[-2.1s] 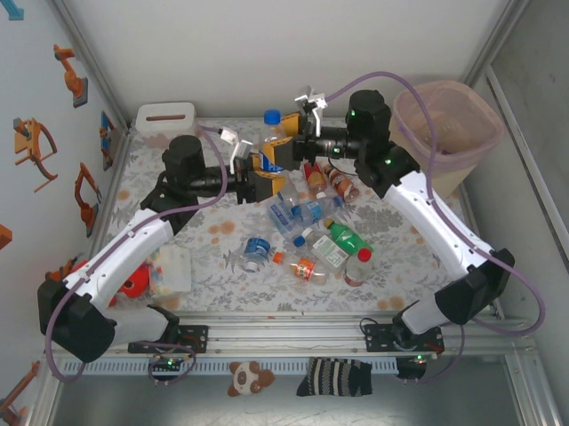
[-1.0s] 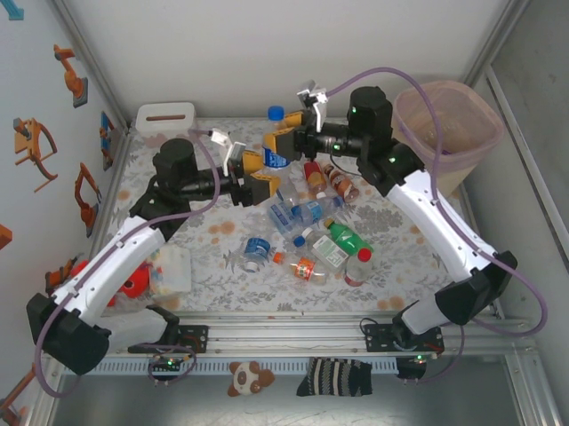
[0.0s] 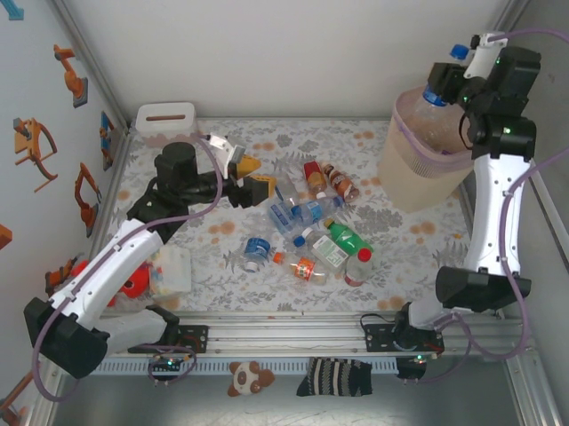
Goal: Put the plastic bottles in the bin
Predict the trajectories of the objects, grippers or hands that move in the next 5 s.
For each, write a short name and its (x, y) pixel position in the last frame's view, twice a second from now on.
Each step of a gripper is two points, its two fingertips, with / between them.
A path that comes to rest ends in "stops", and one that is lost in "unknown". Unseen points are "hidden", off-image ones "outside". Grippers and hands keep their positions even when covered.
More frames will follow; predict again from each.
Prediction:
clear bottle with blue cap and dark blue label: (437, 91) (442, 122) hidden hidden hidden hidden hidden hidden hidden hidden hidden
robot's left gripper: (261, 164)/(274, 183) (259, 162)/(272, 178) (259, 163)/(272, 178) (260, 166)/(272, 180) (261, 166)/(274, 179) (260, 169)/(273, 181) (252, 192)/(269, 200) (245, 228)/(264, 233) (243, 267)/(260, 270) (246, 268)/(260, 271) (249, 268)/(257, 270)
robot's right gripper: (436, 68)/(455, 70) (433, 105)/(451, 104) (419, 150)/(434, 148) (411, 164)/(427, 162) (412, 162)/(433, 160) (429, 130)/(454, 129) (406, 112)/(430, 112) (376, 112)/(399, 110) (370, 110)/(392, 108) stops

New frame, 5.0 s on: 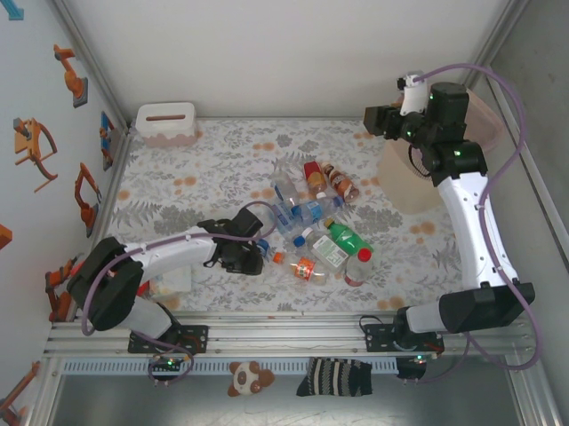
clear bottle with white cap and blue label: (256, 248) (256, 226) (278, 166) (289, 139) (290, 132) (289, 130) (289, 130) (289, 130) (288, 128) (288, 128) (302, 118)
robot's left gripper: (249, 268)/(257, 270) (250, 245)/(258, 246) (272, 192)/(279, 195) (290, 168)/(294, 173) (291, 165)/(294, 172) (291, 164)/(293, 171) (291, 163)/(293, 171) (291, 163)/(294, 171) (291, 161)/(294, 170) (291, 161)/(294, 169) (286, 154)/(293, 173)
robot's right gripper: (367, 111)/(389, 108) (350, 115)/(370, 112) (321, 123)/(336, 116) (305, 128)/(316, 111) (289, 143)/(296, 122) (281, 149)/(284, 130) (280, 153)/(282, 133) (280, 151)/(282, 133) (279, 149)/(281, 130) (279, 147)/(282, 128) (282, 144)/(287, 127)

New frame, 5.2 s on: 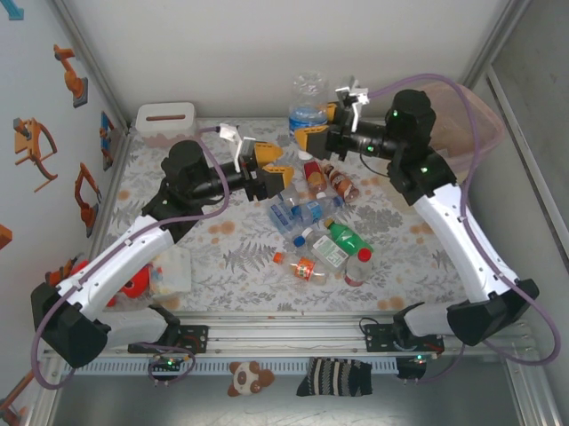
clear bottle with white cap and blue label: (308, 114) hidden hidden hidden hidden hidden (437, 144) hidden hidden (437, 144) (437, 144)
robot's left gripper: (282, 153)/(292, 173) (280, 154)/(291, 174) (267, 153)/(282, 167) (267, 157)/(280, 168) (268, 156)/(281, 167) (268, 156)/(281, 167) (268, 157)/(281, 168) (267, 160)/(280, 170) (265, 167)/(279, 175) stops
robot's right gripper: (296, 132)/(305, 117) (392, 89)/(413, 86) (441, 110)/(464, 106) (445, 143)/(463, 135) (441, 161)/(462, 150) (439, 152)/(467, 142) (439, 125)/(471, 119) (404, 123)/(432, 120) (349, 169)/(370, 162) (346, 220)/(369, 217) (352, 246)/(371, 244)

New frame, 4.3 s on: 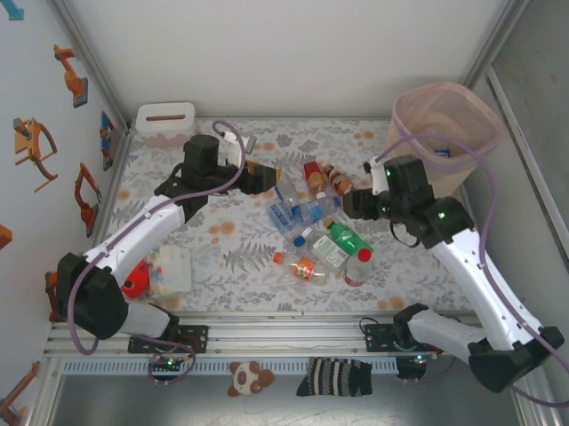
clear bottle with red cap and red label: (358, 267) (358, 267) (358, 267) (354, 262) (332, 239) (309, 215) (294, 201) (290, 202) (288, 199) (292, 179) (295, 160)
robot's left gripper: (265, 168)/(279, 175) (265, 169)/(279, 175) (264, 170)/(278, 176) (264, 170)/(278, 176) (270, 164)/(282, 175) (276, 171)/(282, 196) (287, 195)/(288, 225) (287, 208)/(287, 228) (290, 203)/(290, 221) (299, 175)/(301, 191) (306, 165)/(306, 179)
robot's right gripper: (347, 200)/(368, 196) (351, 238)/(372, 236) (353, 253)/(369, 251) (362, 250)/(373, 249) (365, 216)/(376, 213) (317, 187)/(324, 183) (301, 180)/(306, 176) (301, 179)/(305, 175) (303, 173)/(312, 166) (303, 155)/(316, 140) (288, 155)/(298, 139)

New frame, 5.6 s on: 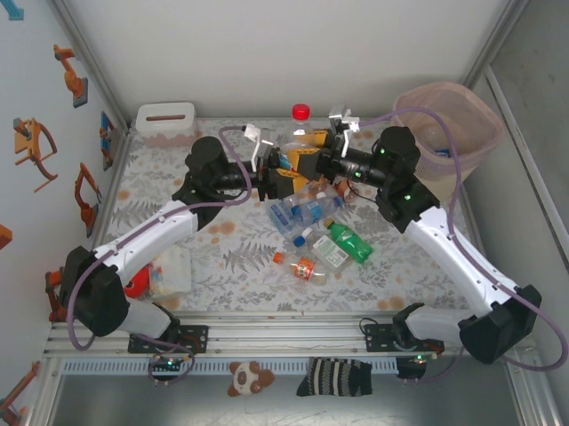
clear bottle with red cap and red label: (297, 152) (309, 139) (380, 108) (426, 105) (428, 117) (421, 128) (418, 126) (417, 127) (417, 134) stops
robot's left gripper: (306, 167)/(306, 182) (291, 160)/(295, 184) (268, 161)/(276, 182) (267, 164)/(275, 185) (265, 166)/(274, 186) (265, 166)/(274, 186) (264, 164)/(274, 184) (263, 165)/(273, 184) (259, 165)/(272, 179) (255, 172)/(275, 173) (255, 195)/(275, 187)
robot's right gripper: (288, 153)/(296, 141) (299, 140)/(310, 130) (370, 98)/(387, 97) (434, 84)/(445, 94) (435, 103)/(440, 116) (419, 120)/(421, 133) (417, 116)/(417, 132) (425, 109)/(424, 134) (437, 97)/(437, 123) (442, 99)/(453, 121) (443, 114)/(457, 135)

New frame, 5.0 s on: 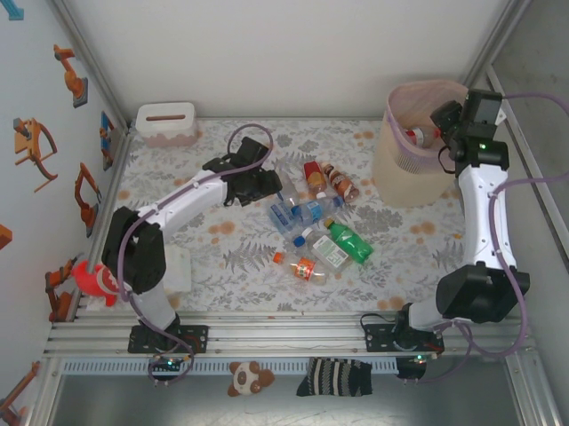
clear bottle with blue cap and pale blue label: (284, 220) (284, 220) (284, 220) (283, 222) (272, 215) (267, 191) (270, 161) (273, 161) stops
robot's left gripper: (255, 194)/(275, 187) (262, 204)/(281, 195) (268, 215)/(286, 205) (269, 217)/(284, 209) (258, 211)/(271, 204) (251, 178)/(263, 173) (256, 144)/(268, 144) (261, 143)/(272, 144) stops
robot's right gripper: (443, 114)/(457, 135) (444, 114)/(458, 135) (444, 114)/(458, 135) (444, 114)/(457, 135) (443, 116)/(457, 136) (403, 108)/(417, 118) (334, 131)/(349, 127) (283, 165)/(298, 153) (266, 167)/(282, 154) (263, 166)/(278, 154) (264, 165)/(277, 155)

